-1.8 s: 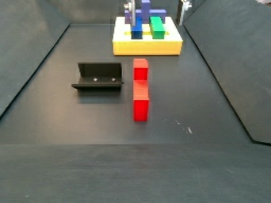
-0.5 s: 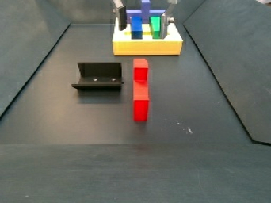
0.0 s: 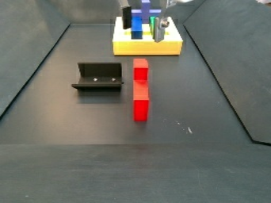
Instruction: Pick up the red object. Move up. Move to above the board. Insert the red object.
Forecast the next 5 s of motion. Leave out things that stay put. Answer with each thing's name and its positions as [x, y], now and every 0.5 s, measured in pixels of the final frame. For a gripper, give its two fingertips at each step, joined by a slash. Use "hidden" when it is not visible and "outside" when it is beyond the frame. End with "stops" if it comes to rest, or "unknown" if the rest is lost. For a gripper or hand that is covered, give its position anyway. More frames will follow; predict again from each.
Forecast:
gripper: [127, 27]/[156, 39] [134, 32]/[151, 47] [138, 42]/[143, 59] [137, 55]/[137, 74] [142, 61]/[139, 81] [142, 63]/[141, 83] [141, 63]/[140, 82] [141, 63]/[140, 83] [141, 67]/[141, 76] [141, 67]/[141, 75] [139, 66]/[139, 74]

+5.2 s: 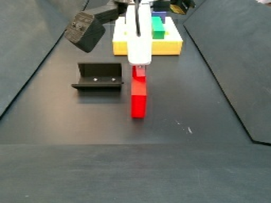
red three-legged block: [139, 86] [139, 73] [140, 35] [146, 6] hidden hidden hidden hidden hidden hidden hidden
gripper: [140, 65]/[140, 74] [139, 51]/[139, 59] [141, 7]/[142, 13] outside outside outside outside outside outside outside outside

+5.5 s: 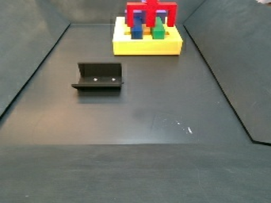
red three-legged block: [151, 10] [151, 10] [149, 8] [148, 9] [147, 9] [147, 9] [149, 10] [149, 15] [149, 18] [148, 19] [148, 20]
gripper: outside outside outside outside outside outside [142, 0]/[154, 0] [142, 5]/[154, 5] [142, 7]/[154, 7] [142, 9]/[153, 9] [140, 10]/[151, 10]

